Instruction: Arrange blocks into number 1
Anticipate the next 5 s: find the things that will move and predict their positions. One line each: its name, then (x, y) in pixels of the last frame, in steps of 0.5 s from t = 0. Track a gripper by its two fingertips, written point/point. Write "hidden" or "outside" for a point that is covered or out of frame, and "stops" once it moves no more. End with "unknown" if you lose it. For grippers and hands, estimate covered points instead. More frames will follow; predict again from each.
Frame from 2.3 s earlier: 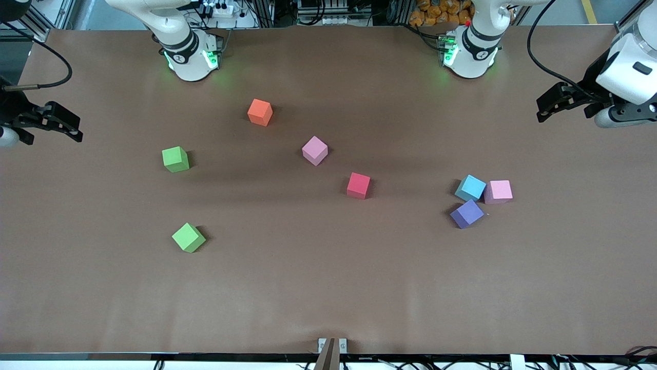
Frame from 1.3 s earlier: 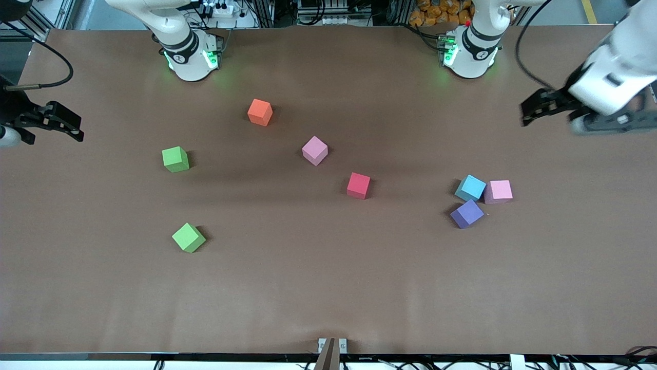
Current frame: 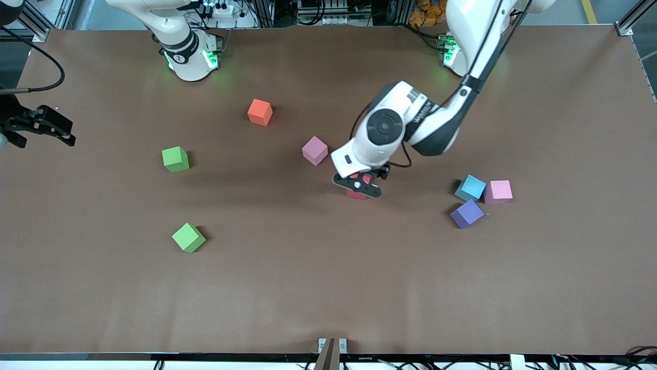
pink block: (315, 150) hidden hidden hidden hidden hidden (315, 123) (321, 105) stops
robot's left gripper: (343, 165)/(371, 174) (317, 153)/(344, 150) (307, 157)/(330, 146) (304, 157)/(326, 144) (307, 157)/(327, 146) (305, 149)/(321, 143) (307, 117)/(323, 115) (311, 104)/(328, 103) (310, 100)/(326, 100) stops
robot's right gripper: (28, 144)/(73, 143) (25, 147)/(70, 146) (38, 150)/(80, 150) (83, 185)/(119, 183) (139, 211)/(171, 203) (152, 233)/(179, 218) (161, 241)/(187, 225) (169, 241)/(194, 226) (171, 241)/(196, 225) (178, 240)/(195, 229) (185, 235)/(202, 226)

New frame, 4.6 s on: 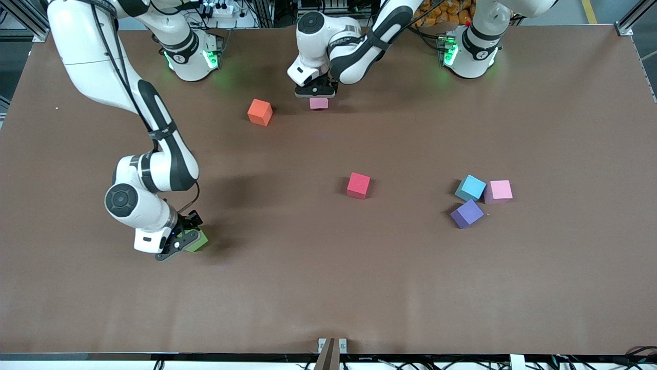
green block: (192, 237) (197, 233) (212, 221) (247, 195) (281, 168) (313, 144) (314, 134) (318, 127) stops
robot's left gripper: (310, 96)/(326, 97) (305, 97)/(329, 97) (301, 99)/(325, 98) (310, 105)/(337, 103) (350, 150)/(379, 152) (366, 176)/(394, 181) (360, 179)/(387, 184) (356, 177)/(383, 182) (349, 176)/(376, 180) (345, 177)/(372, 182) (346, 181)/(372, 185)
robot's right gripper: (180, 240)/(196, 229) (183, 233)/(201, 225) (192, 226)/(210, 220) (227, 209)/(245, 208) (269, 167)/(287, 169) (305, 137)/(322, 139) (306, 127)/(322, 129) (309, 121)/(325, 123) stops

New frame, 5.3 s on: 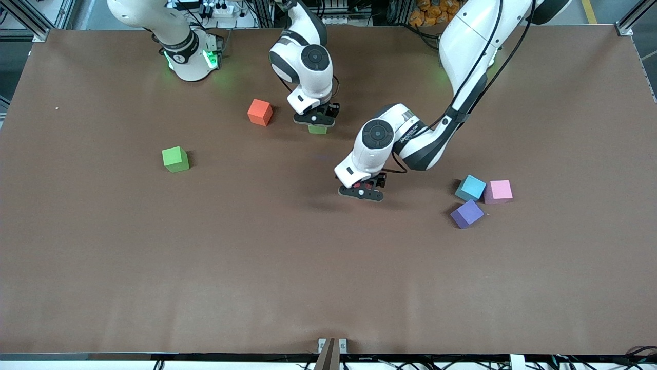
red block: (358, 185) (358, 185) (361, 189) hidden (330, 160) (323, 150) (321, 145) (319, 141) stops
robot's left gripper: (344, 182)/(371, 186) (347, 184)/(369, 188) (351, 189)/(367, 192) (333, 176)/(348, 176) (320, 159)/(336, 158) (314, 149)/(329, 149) (311, 143)/(326, 143) (310, 140)/(324, 140) (309, 138)/(323, 137) (306, 137)/(325, 137) (300, 144)/(327, 142)
robot's right gripper: (310, 117)/(326, 119) (306, 115)/(331, 118) (286, 129)/(313, 133) (242, 147)/(270, 149) (182, 167)/(211, 164) (165, 168)/(192, 162) (153, 163)/(178, 156) (154, 158)/(179, 151) (156, 159)/(181, 151) (159, 160)/(184, 153) (169, 160)/(185, 156)

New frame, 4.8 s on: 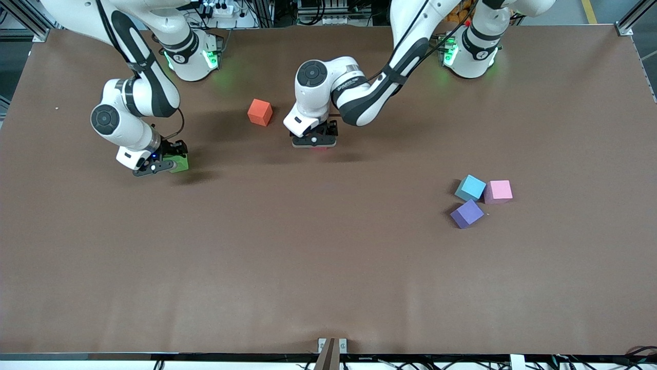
green block: (176, 159) (197, 166) (236, 167) (283, 161) (311, 155) (317, 155) stops
purple block: (467, 214) (467, 214) (467, 214) (467, 214) (467, 214) (467, 214) (467, 214) (467, 214) (462, 214) (440, 211) (422, 207)
robot's left gripper: (300, 139)/(326, 138) (319, 158)/(349, 154) (388, 190)/(420, 192) (453, 202)/(484, 212) (466, 202)/(493, 217) (464, 202)/(488, 219) (462, 203)/(485, 221) (461, 207)/(478, 221) (456, 208)/(471, 219) (436, 206)/(453, 213) (414, 200)/(430, 206)
robot's right gripper: (167, 159)/(183, 155) (187, 164)/(203, 160) (226, 163)/(244, 161) (279, 159)/(296, 161) (303, 153)/(320, 154) (311, 152)/(327, 154) (311, 150)/(327, 152) (310, 149)/(327, 151) (310, 150)/(327, 151) (309, 149)/(326, 150) (306, 146)/(330, 147)

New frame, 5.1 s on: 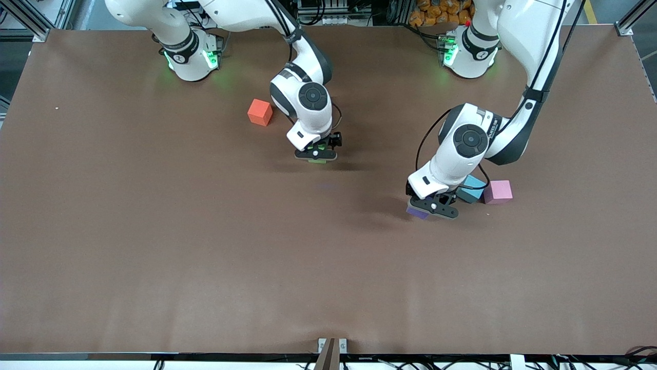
purple block: (420, 207) (410, 204) (366, 189) (337, 184) (330, 181) (326, 175) (323, 173) (321, 172) stops
robot's left gripper: (413, 200)/(430, 205) (403, 200)/(420, 204) (357, 184)/(374, 186) (329, 181)/(345, 180) (321, 178)/(337, 177) (318, 171)/(334, 170) (315, 171)/(331, 170) (313, 169)/(328, 168) (312, 169)/(328, 168) (311, 167)/(327, 167) (307, 165)/(329, 164)
robot's right gripper: (306, 146)/(331, 147) (285, 161)/(313, 163) (232, 177)/(261, 176) (168, 179)/(197, 176) (127, 185)/(155, 180) (104, 171)/(135, 166) (66, 163)/(101, 157) (28, 160)/(70, 154) (22, 147)/(63, 139) (25, 146)/(68, 140) (38, 139)/(79, 140)

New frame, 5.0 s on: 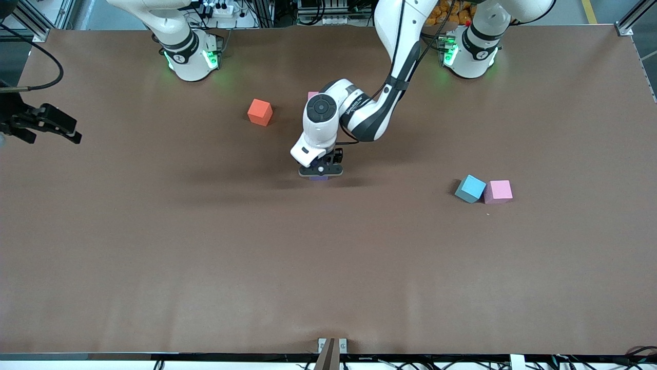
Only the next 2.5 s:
robot's left gripper: (307, 165)/(329, 164) (297, 164)/(324, 163) (335, 172)/(366, 166) (420, 179)/(455, 172) (504, 175)/(540, 168) (540, 151)/(580, 146)

